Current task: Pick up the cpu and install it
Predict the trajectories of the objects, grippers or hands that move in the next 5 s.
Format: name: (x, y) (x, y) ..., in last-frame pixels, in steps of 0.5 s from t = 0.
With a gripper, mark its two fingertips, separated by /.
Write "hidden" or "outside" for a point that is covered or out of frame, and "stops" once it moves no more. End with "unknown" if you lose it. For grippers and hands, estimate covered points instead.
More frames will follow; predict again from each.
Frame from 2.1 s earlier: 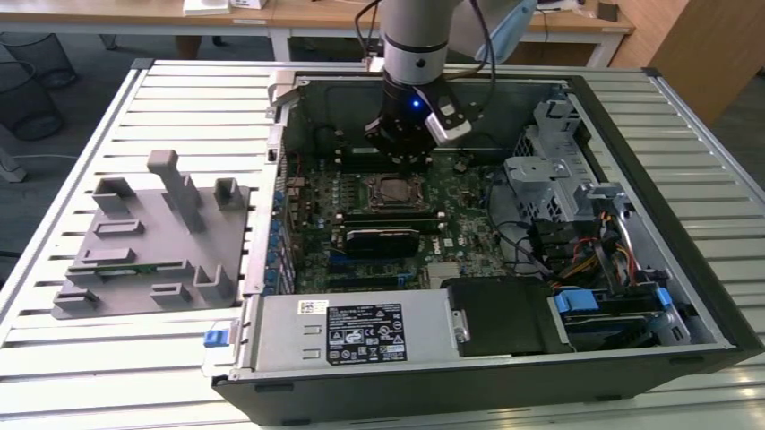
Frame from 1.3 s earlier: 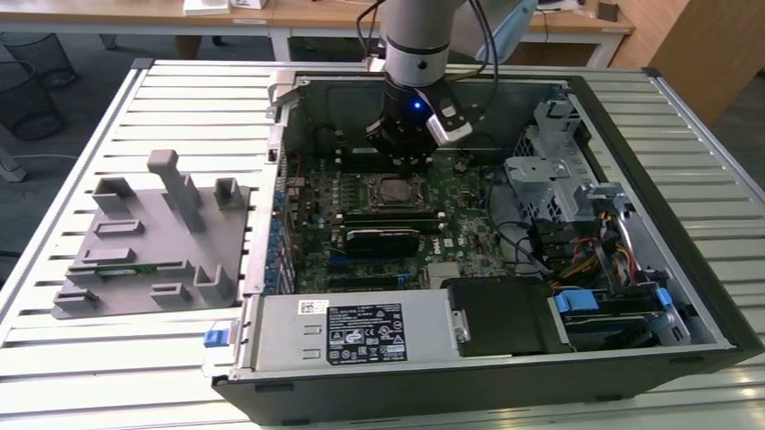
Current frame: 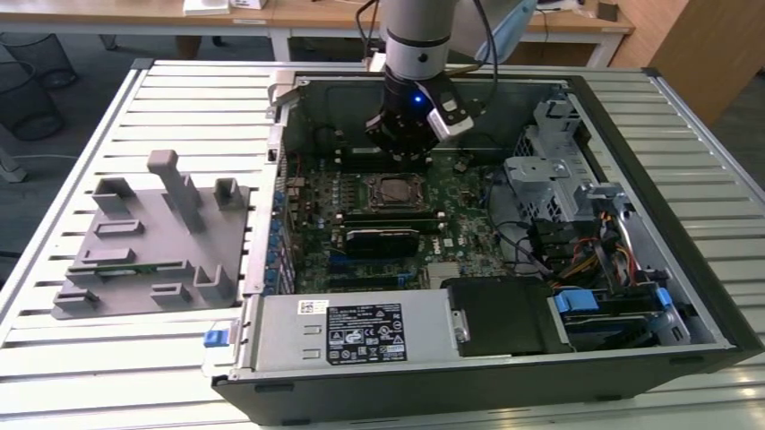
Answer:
gripper: (403, 174)/(403, 174) (404, 175)/(404, 175) (405, 177)/(405, 177) (406, 178)/(405, 178) (406, 180)/(406, 180) (407, 183)/(406, 183) (408, 186)/(407, 186) (409, 189)/(408, 189) (409, 190)/(409, 190) (409, 189)/(409, 189) (410, 182)/(410, 183)

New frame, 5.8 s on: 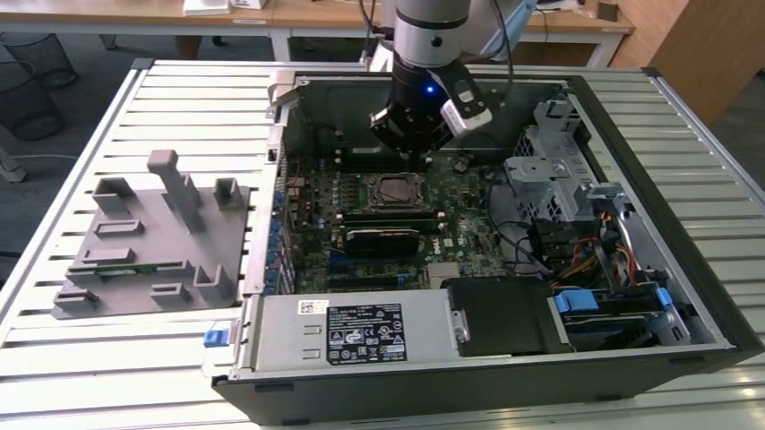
gripper: (411, 174)/(411, 174) (411, 174)/(411, 174) (412, 175)/(411, 175) (412, 176)/(411, 176) (412, 177)/(412, 177) (412, 179)/(412, 179) (413, 182)/(412, 182) (413, 184)/(412, 184) (412, 191)/(412, 191) (403, 196)/(402, 196) (400, 202)/(400, 202)

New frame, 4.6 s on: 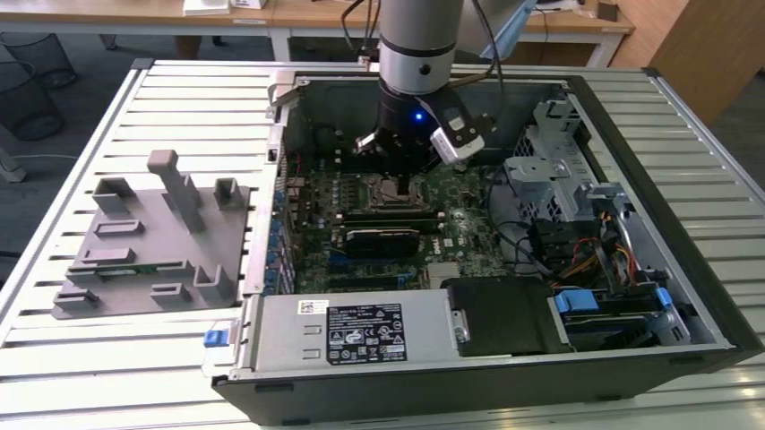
gripper: (401, 197)/(400, 197) (400, 203)/(399, 203) (392, 205)/(391, 205) (389, 209)/(388, 209) (388, 208)/(387, 208) (384, 207)/(384, 207) (381, 208)/(380, 208) (381, 212)/(381, 212) stops

